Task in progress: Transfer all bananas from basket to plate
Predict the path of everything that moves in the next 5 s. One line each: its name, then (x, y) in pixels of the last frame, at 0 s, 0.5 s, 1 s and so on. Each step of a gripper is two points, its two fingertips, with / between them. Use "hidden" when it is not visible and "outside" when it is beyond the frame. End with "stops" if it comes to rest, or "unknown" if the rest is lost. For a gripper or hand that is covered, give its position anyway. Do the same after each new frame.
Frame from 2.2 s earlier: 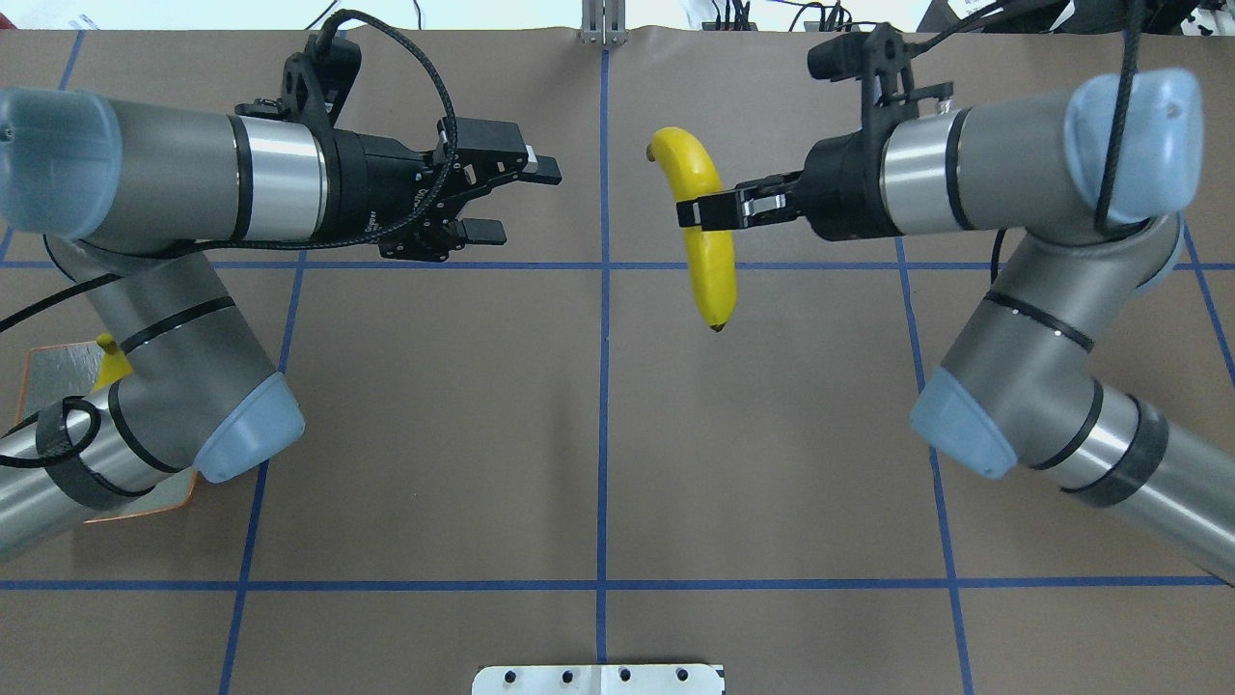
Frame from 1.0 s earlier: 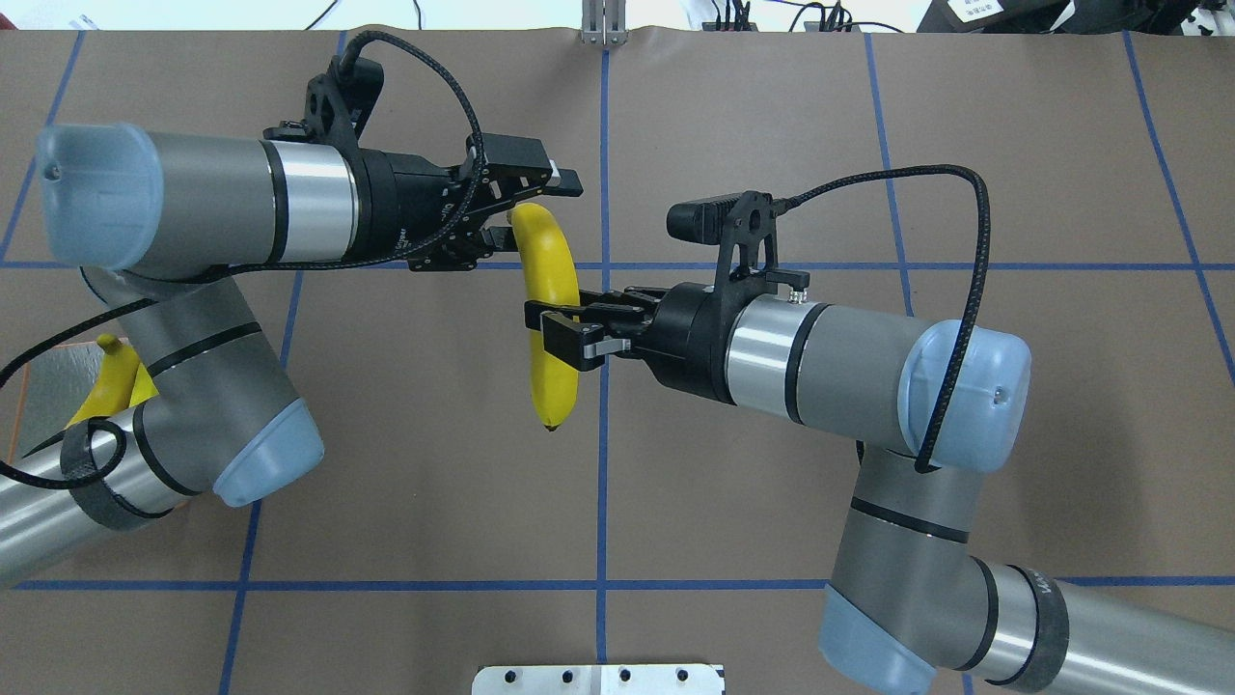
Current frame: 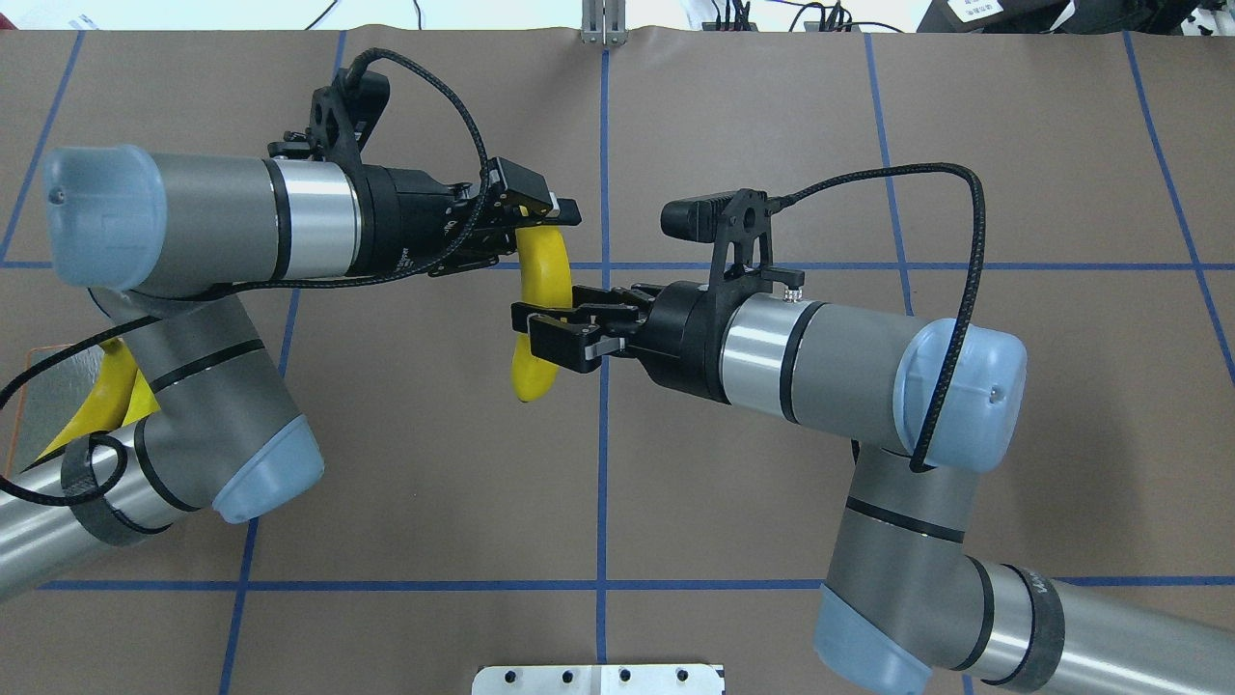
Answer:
yellow banana: (542, 309) (526, 311) (438, 331) (311, 369) (236, 400) (176, 423) (152, 435) (131, 444) stops
robot's left gripper: (553, 234)/(576, 213) (540, 235)/(561, 216) (450, 257)/(470, 239) (327, 298)/(351, 284) (257, 328)/(287, 318) (191, 359)/(226, 353) (155, 384)/(193, 380) (104, 358)/(190, 356) (101, 334)/(197, 344) (194, 332)/(287, 333) (225, 331)/(317, 332)
robot's right gripper: (515, 314)/(568, 298) (564, 292)/(635, 273) (730, 212)/(800, 204) (890, 184)/(962, 162) (963, 182)/(1036, 152) (983, 180)/(1057, 150) (986, 180)/(1060, 150) (990, 183)/(1064, 152) (1027, 182)/(1102, 155) (1176, 198)/outside outside

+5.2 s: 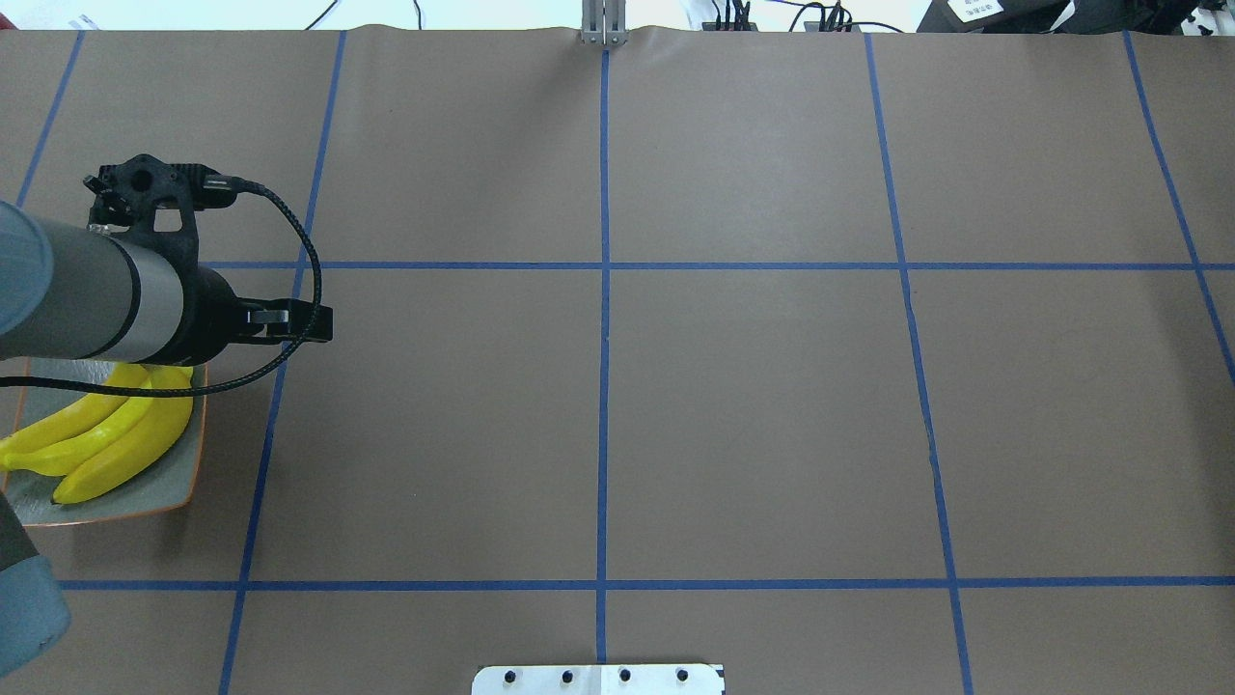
robot's left gripper: (230, 331)/(322, 331) (234, 329)/(326, 329) (234, 329)/(326, 329) (233, 330)/(325, 329) (235, 330)/(326, 330) (244, 326)/(335, 327) (248, 324)/(339, 325) (276, 316)/(367, 315) (350, 322)/(439, 316) (451, 306)/(537, 298) (524, 305)/(604, 289)
robot's right gripper: outside outside outside outside outside outside outside outside outside (1203, 114)/(1231, 127) (967, 90)/(994, 111)

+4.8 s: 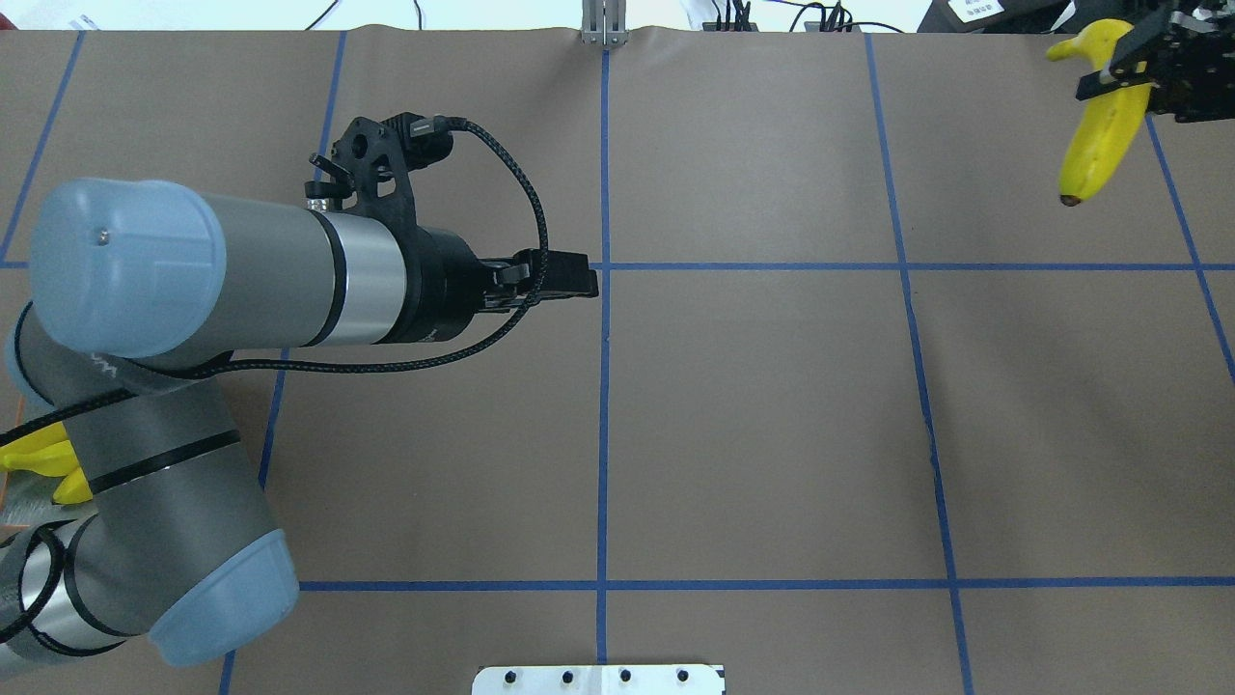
yellow banana with long stem: (1102, 110) (888, 150) (717, 229) (647, 260) (629, 280) (618, 294) (616, 295) (477, 309) (332, 313) (247, 341) (189, 382)
robot's left gripper: (506, 298)/(587, 284) (543, 306)/(625, 291) (573, 309)/(658, 295) (589, 330)/(675, 318) (599, 337)/(685, 327) (631, 334)/(673, 329) (627, 337)/(662, 332) (516, 355)/(546, 351) (336, 354)/(364, 359) (208, 374)/(233, 392) (115, 406)/(132, 434)
robot's right gripper: (1078, 92)/(1105, 110) (829, 125)/(857, 147) (677, 211)/(707, 231) (622, 236)/(652, 258) (601, 255)/(631, 277) (586, 262)/(617, 283) (583, 229)/(649, 271) (689, 173)/(757, 212) (818, 168)/(889, 189) (899, 168)/(975, 175) (915, 162)/(991, 168)

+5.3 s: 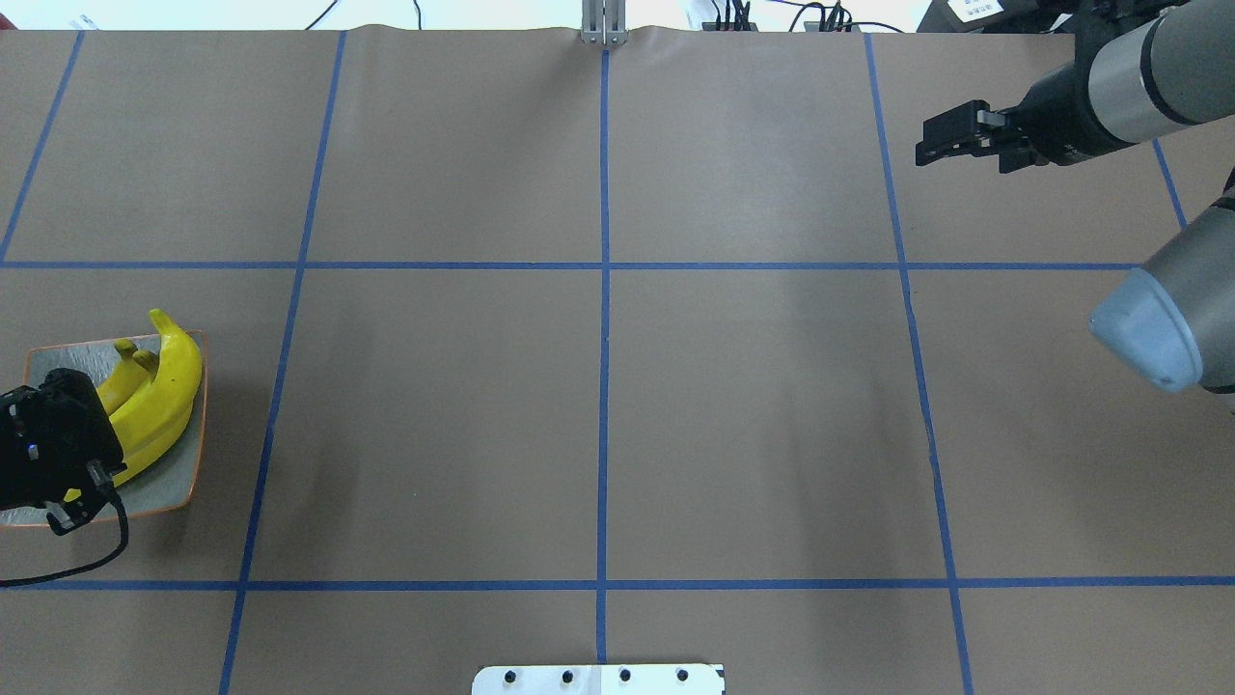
yellow banana with long stem: (151, 409) (149, 425) (142, 446) stops
robot's left gripper: (106, 434)/(120, 464) (97, 460)/(109, 490) (72, 432)/(103, 505) (24, 387)/(68, 455) outside outside outside outside outside outside outside
robot's right gripper: (918, 158)/(995, 164) (921, 153)/(998, 159) (924, 151)/(1001, 159) (949, 158)/(1026, 163) (1052, 196)/(1129, 190) (1203, 214)/outside outside outside outside outside outside

